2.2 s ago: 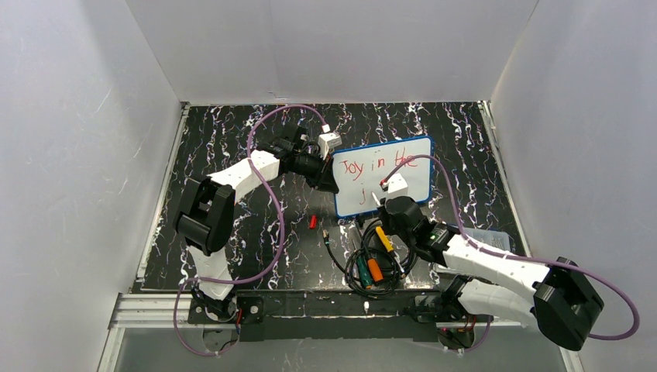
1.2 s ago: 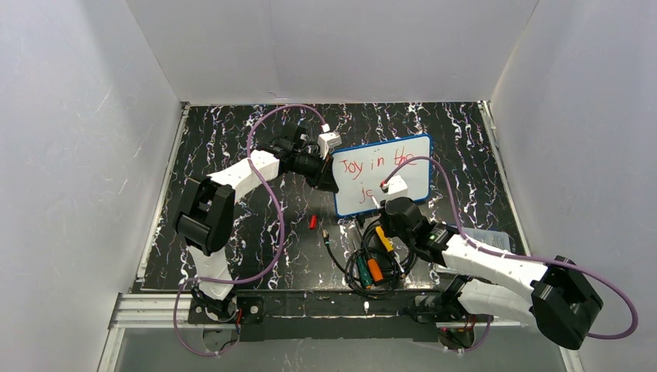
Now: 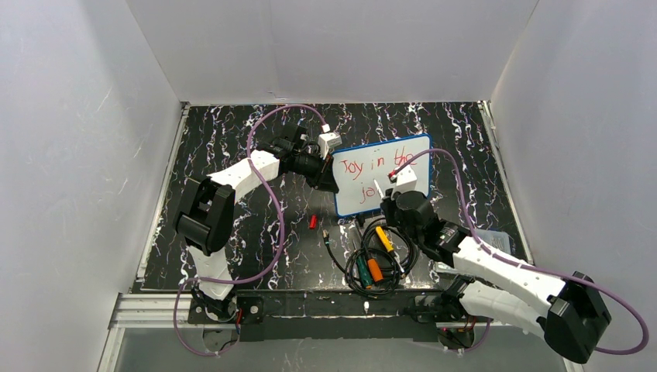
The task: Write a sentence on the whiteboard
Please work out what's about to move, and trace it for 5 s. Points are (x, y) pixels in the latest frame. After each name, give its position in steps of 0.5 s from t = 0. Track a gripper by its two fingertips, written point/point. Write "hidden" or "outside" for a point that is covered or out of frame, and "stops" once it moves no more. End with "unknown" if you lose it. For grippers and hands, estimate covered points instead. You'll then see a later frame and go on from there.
robot's right gripper: (384, 203)/(385, 203) (385, 207)/(386, 206) (385, 211)/(385, 210) (387, 217)/(388, 217) (388, 208)/(389, 208) (387, 215)/(388, 215) (392, 213)/(393, 212) (389, 204)/(390, 204) (391, 207)/(391, 207) (391, 215)/(391, 215) (393, 210)/(393, 210)

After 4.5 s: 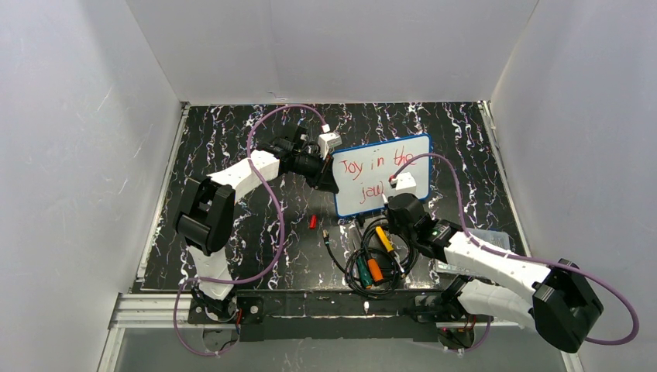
white marker pen: (388, 206) (389, 201) (391, 199) (392, 199) (391, 201) (391, 202) (393, 197) (394, 197) (395, 199) (395, 201) (406, 197)
robot's right gripper: (391, 215)/(391, 215) (393, 209)/(393, 209) (396, 205)/(396, 205) (396, 207)/(397, 207) (394, 211)/(395, 211) (395, 210)/(395, 210) (397, 204)/(398, 204) (400, 204)/(400, 204) (398, 208)/(399, 208) (399, 213)/(400, 213) (411, 204)/(412, 204)

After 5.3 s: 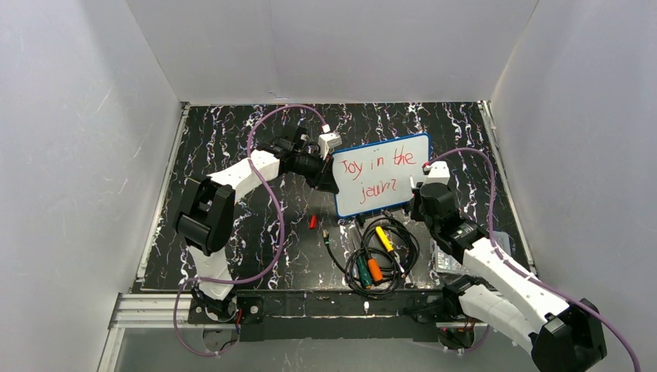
white marker pen: (415, 191) (407, 198) (404, 198) (406, 197) (407, 196) (406, 196) (404, 200) (406, 197) stops

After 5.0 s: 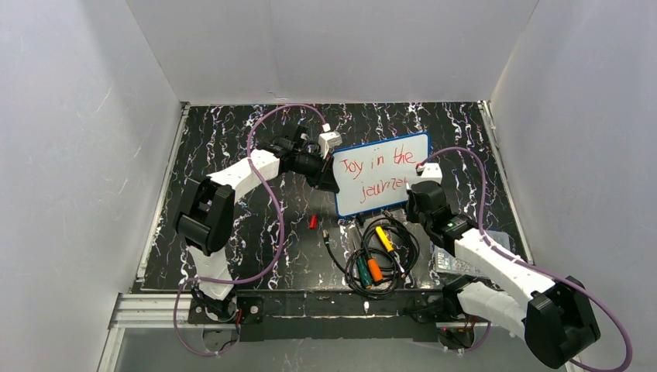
white marker pen: (409, 196) (410, 192) (409, 192) (403, 203) (406, 201) (406, 195) (408, 193) (424, 191) (405, 193) (378, 204) (372, 220)
robot's left gripper: (339, 190)/(340, 191) (339, 190)/(340, 191) (339, 190)/(340, 191) (339, 190)/(340, 191) (339, 190)/(340, 191) (339, 190)/(340, 191) (339, 190)/(340, 191) (338, 188)/(341, 192) (322, 188)/(336, 200) (303, 187)/(319, 215) (331, 226)/(335, 259)
robot's right gripper: (411, 205)/(411, 205) (414, 199)/(415, 199) (411, 201)/(411, 201) (403, 210)/(404, 210) (408, 209)/(409, 209) (409, 208)/(409, 208) (412, 207)/(412, 207) (424, 199)/(425, 199) (411, 197)/(411, 197) (369, 213)/(369, 212) (355, 244)/(356, 244)

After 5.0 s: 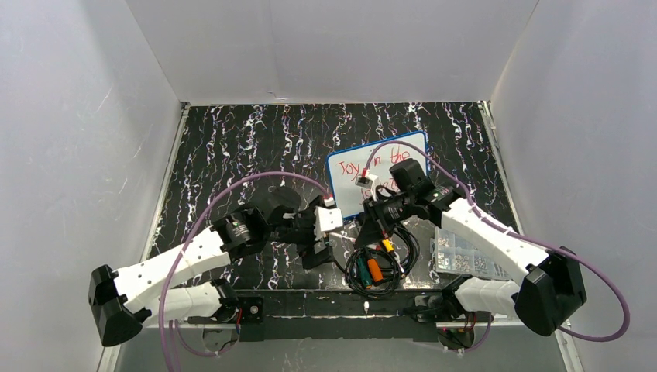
white marker pen: (372, 220) (367, 225) (368, 224) (364, 228) (362, 231) (362, 231) (369, 220) (390, 203) (392, 201) (392, 201) (389, 206)
robot's left gripper: (331, 226)/(336, 259) (339, 250)/(340, 260) (342, 252)/(342, 255) (342, 248)/(343, 251) (342, 247)/(342, 249) (342, 247)/(343, 250) (324, 222)/(342, 243) (302, 224)/(324, 231) (310, 224)/(317, 226) (311, 223)/(315, 225) (307, 228)/(309, 229)
robot's right gripper: (355, 244)/(355, 244) (352, 254)/(352, 254) (350, 242)/(356, 232) (352, 234)/(358, 226) (352, 235)/(354, 231) (353, 235)/(354, 234) (364, 218)/(366, 217) (391, 197)/(393, 196) (393, 200)/(396, 199) stops

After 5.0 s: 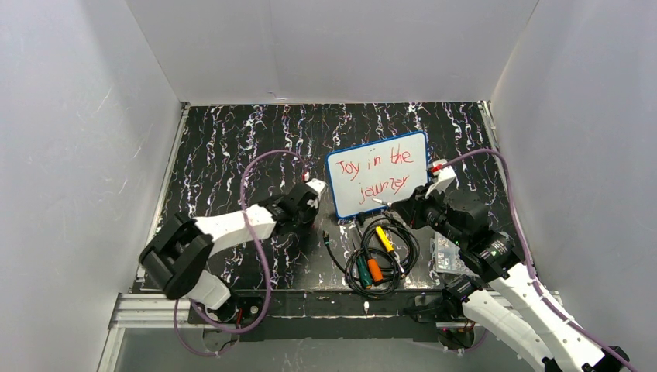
white marker pen: (390, 206) (368, 218) (354, 227) (350, 229) (349, 231) (348, 232) (347, 234) (347, 235) (346, 236) (350, 235) (353, 233)
red marker cap: hidden (313, 220) (315, 239) (319, 246) (321, 247) (322, 247) (323, 247) (323, 247) (325, 249) (328, 248) (331, 247)
robot's left gripper: (308, 227)/(310, 228) (310, 222)/(312, 223) (312, 241)/(313, 244) (316, 249)/(317, 252) (318, 250)/(318, 253) (319, 250)/(319, 252) (320, 250)/(320, 252) (320, 249)/(321, 252) (321, 250)/(322, 253) (327, 246)/(328, 249) (329, 247)/(330, 250)
robot's right gripper: (393, 203)/(395, 202) (371, 215)/(372, 214) (358, 222)/(359, 221) (357, 224)/(357, 224) (356, 225)/(357, 224) (356, 226)/(356, 225) (355, 228)/(355, 227) (354, 229)/(355, 228) stops

